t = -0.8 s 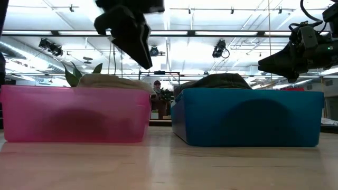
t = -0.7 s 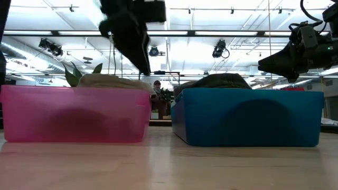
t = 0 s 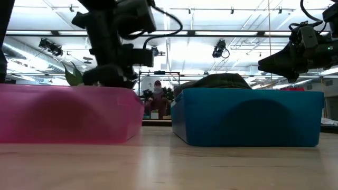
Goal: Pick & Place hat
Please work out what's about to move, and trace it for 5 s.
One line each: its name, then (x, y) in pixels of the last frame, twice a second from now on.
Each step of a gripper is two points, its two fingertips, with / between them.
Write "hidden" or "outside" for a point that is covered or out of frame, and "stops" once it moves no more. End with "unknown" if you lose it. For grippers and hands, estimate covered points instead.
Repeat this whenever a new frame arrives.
robot's left gripper: (130, 116)/(128, 117) (142, 99)/(140, 100) (153, 82)/(153, 81) (160, 70)/(160, 71) (145, 60)/(144, 58) (108, 52)/(105, 50) (92, 34)/(88, 31) (85, 34)/(81, 31) (81, 44)/(75, 41) stops

